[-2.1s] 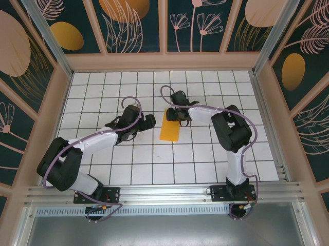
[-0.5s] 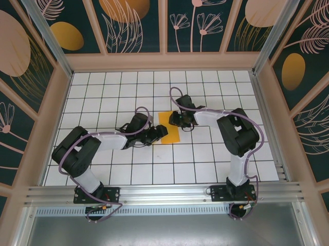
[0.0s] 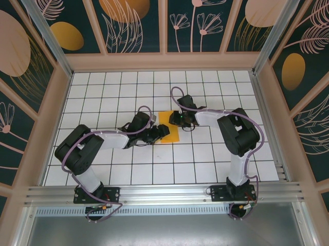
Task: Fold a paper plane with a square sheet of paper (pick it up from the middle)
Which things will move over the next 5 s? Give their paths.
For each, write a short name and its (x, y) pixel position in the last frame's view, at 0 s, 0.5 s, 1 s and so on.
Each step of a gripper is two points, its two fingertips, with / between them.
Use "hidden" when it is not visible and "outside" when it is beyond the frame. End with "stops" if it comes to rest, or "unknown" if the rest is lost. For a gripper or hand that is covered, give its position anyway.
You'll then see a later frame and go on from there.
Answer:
robot's left gripper: (163, 137)/(170, 133) (167, 130)/(173, 126) (168, 130)/(174, 126) (169, 130)/(173, 127) (169, 129)/(172, 128) (169, 130)/(172, 128) (170, 129)/(174, 127) (172, 127)/(176, 125) (172, 128)/(176, 127) stops
robot's right gripper: (172, 121)/(176, 123) (174, 122)/(178, 123) (174, 124)/(178, 125) (176, 123)/(179, 124) (176, 126)/(180, 128) (176, 129)/(177, 130) (178, 129)/(178, 129) (179, 128)/(179, 128) stops

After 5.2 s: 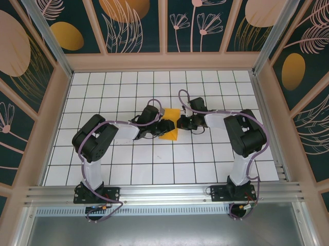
robot's left gripper: (171, 129)/(175, 127) (167, 133)/(172, 130) (166, 133)/(170, 131) (166, 133)/(170, 131) (166, 133)/(169, 132) (165, 133)/(168, 132) (165, 133)/(168, 132) (165, 133)/(168, 132) (169, 125)/(171, 124) (169, 123)/(172, 122) (167, 124)/(169, 123)

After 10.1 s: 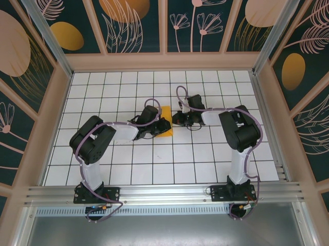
folded orange paper sheet: (162, 121) (160, 121) (159, 121) (159, 122) (158, 124) stops
robot's left gripper: (169, 127)/(170, 127) (169, 129)/(170, 128) (167, 130)/(169, 129) (157, 131)/(159, 130) (153, 135)/(154, 134) (153, 137)/(154, 136) (153, 137)/(154, 136) (153, 137)/(154, 136) (153, 137)/(154, 136) (156, 127)/(158, 127) (157, 125)/(158, 124)
robot's right gripper: (172, 121)/(172, 121) (171, 121)/(171, 121) (170, 121)/(170, 121) (170, 123)/(170, 123) (166, 129)/(166, 129) (165, 127)/(165, 127) stops

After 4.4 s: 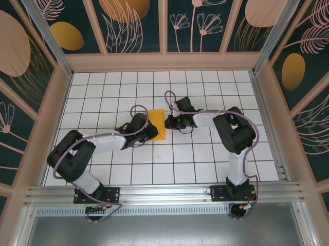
robot's left gripper: (155, 132)/(156, 132) (158, 123)/(160, 122) (155, 125)/(156, 124) (154, 126)/(156, 125) stops
robot's right gripper: (166, 126)/(166, 126) (166, 126)/(166, 126) (165, 126)/(165, 126) (165, 126)/(165, 126) (165, 125)/(165, 125) (165, 124)/(168, 124) (163, 130)/(164, 131) (160, 134)/(161, 134) (163, 135)/(164, 135) stops

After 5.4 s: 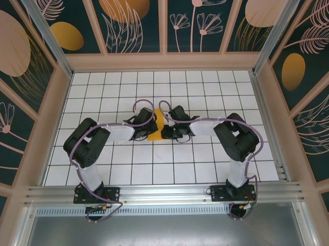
robot's left gripper: (152, 127)/(154, 127) (153, 127)/(154, 127) (153, 127)/(154, 127) (155, 127)/(157, 126) (159, 131)/(160, 131) (157, 131)/(158, 131) (152, 126)/(153, 125) (147, 124)/(148, 123) (147, 116)/(149, 115) (154, 126)/(154, 125) (153, 125)/(154, 125)
robot's right gripper: (163, 136)/(164, 136) (167, 137)/(168, 137) (163, 133)/(164, 133) (164, 135)/(164, 135) (164, 135)/(164, 135) (164, 135)/(164, 135) (164, 135)/(164, 135) (164, 135)/(164, 135) (164, 135)/(164, 135) (164, 135)/(164, 135) (160, 128)/(161, 128)

